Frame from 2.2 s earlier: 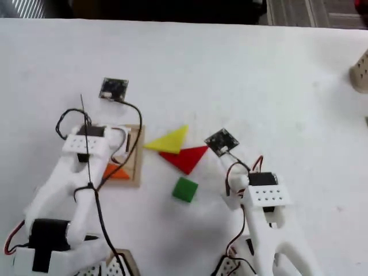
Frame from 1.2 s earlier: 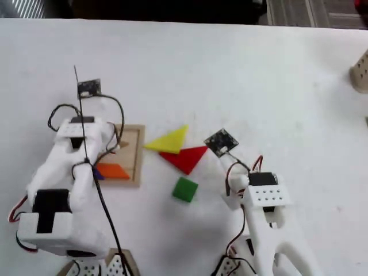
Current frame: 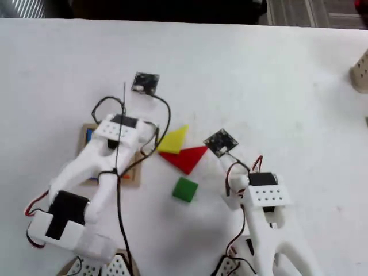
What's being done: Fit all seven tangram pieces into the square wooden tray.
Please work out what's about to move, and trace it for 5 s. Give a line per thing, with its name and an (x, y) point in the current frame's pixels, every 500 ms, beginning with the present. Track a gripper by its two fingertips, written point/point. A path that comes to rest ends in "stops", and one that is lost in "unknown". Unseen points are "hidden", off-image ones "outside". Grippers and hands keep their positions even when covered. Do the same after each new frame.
left gripper: (132, 145)/(137, 147) (124, 149)/(130, 150) (109, 155)/(115, 156) (99, 145)/(105, 145) (109, 137)/(114, 138) (110, 140)/(116, 141) (110, 143)/(115, 144) (103, 145)/(109, 146) (97, 148)/(102, 149) (96, 150)/(101, 151) (94, 155)/(99, 156)

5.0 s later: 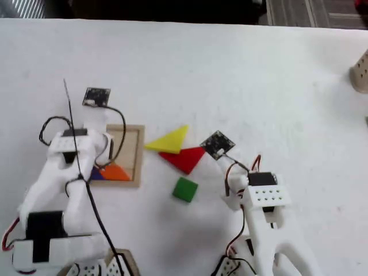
left gripper: (94, 155)/(99, 156) (87, 155)/(93, 155) (90, 145)/(95, 145) (77, 148)/(83, 147) (78, 137)/(84, 136) (75, 141)/(81, 140) (72, 145)/(78, 144) stops
right gripper: (227, 191)/(233, 186) (227, 191)/(233, 186) (227, 191)/(233, 186) (227, 191)/(233, 186) (224, 191)/(231, 185) (209, 199)/(217, 185) (194, 207)/(203, 184) (184, 205)/(192, 177) (180, 201)/(188, 177) (180, 199)/(189, 178) (181, 198)/(189, 181)

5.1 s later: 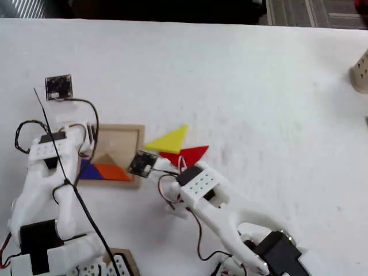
left gripper: (72, 145)/(78, 144) (72, 145)/(78, 144) (58, 147)/(64, 145) (40, 149)/(46, 146) (30, 151)/(36, 148) outside outside outside (50, 126)/(56, 124) (118, 135)/(124, 134) (122, 141)/(128, 141)
right gripper: (181, 198)/(189, 181) (181, 198)/(189, 181) (167, 185)/(175, 169) (149, 169)/(158, 153) (123, 155)/(133, 140) (115, 149)/(124, 134) (136, 149)/(146, 134) (172, 151)/(184, 136) (204, 177)/(216, 165) (219, 182)/(229, 172) (219, 183)/(229, 172)

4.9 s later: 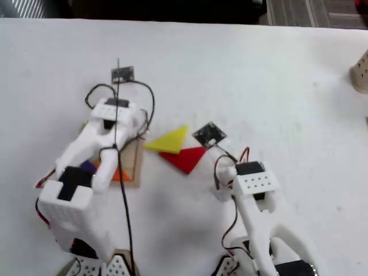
green square piece: hidden hidden hidden hidden hidden hidden hidden (91, 140) (91, 140) (92, 144) (93, 148)
small brown triangle piece: hidden (100, 160) (100, 160) (100, 160) (99, 160) (95, 159) (93, 158) (93, 158) (93, 158) (100, 161) (107, 164)
orange parallelogram piece: (112, 172) (109, 172) (108, 172) (108, 172) (107, 172) (103, 170) (101, 169) (101, 169) (101, 169) (103, 172) (106, 176)
purple triangle piece: (89, 171) (84, 171) hidden hidden (83, 171) (78, 171) (76, 171) (76, 171) (76, 171) (78, 175) (81, 180)
square wooden tray: (109, 155) (105, 154) (104, 154) (104, 154) (103, 154) (97, 153) (93, 152) (93, 152) (93, 152) (95, 156) (96, 159)
left gripper: (125, 140)/(131, 140) (111, 146)/(117, 145) (105, 141)/(111, 140) (106, 141)/(112, 141) (107, 144)/(113, 144) (98, 142)/(104, 142) (87, 144)/(93, 143) (73, 152)/(79, 151) (68, 156)/(74, 155) (75, 160)/(81, 160) (83, 157)/(88, 157)

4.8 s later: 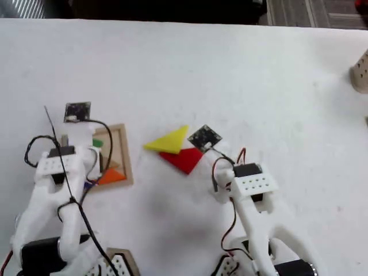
green square piece: (93, 148) (93, 148) (92, 148) (90, 155) (89, 162) (90, 162) (90, 162) (90, 162) (90, 162) (93, 160) (98, 156)
left gripper: (82, 164)/(87, 164) (84, 145)/(90, 145) (87, 130)/(93, 130) (88, 142)/(94, 142) (76, 151)/(82, 151) (83, 143)/(89, 143) (78, 151)/(84, 151) (73, 159)/(79, 159) (69, 163)/(75, 163) (73, 158)/(79, 157) (85, 150)/(91, 149)

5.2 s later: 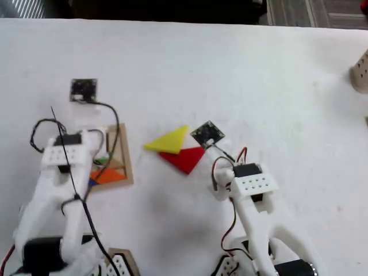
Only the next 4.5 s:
green square piece: (98, 156) hidden hidden hidden hidden hidden (86, 158) (85, 159) (83, 163) (83, 163)
small brown triangle piece: (112, 163) hidden hidden (98, 165) stops
left gripper: (87, 148)/(93, 148) (113, 159)/(118, 161) (103, 158)/(109, 159) (99, 154)/(105, 155) (101, 142)/(106, 143) (97, 138)/(103, 139) (89, 141)/(94, 141) (85, 143)/(90, 143) (80, 150)/(86, 150) (75, 146)/(81, 145)

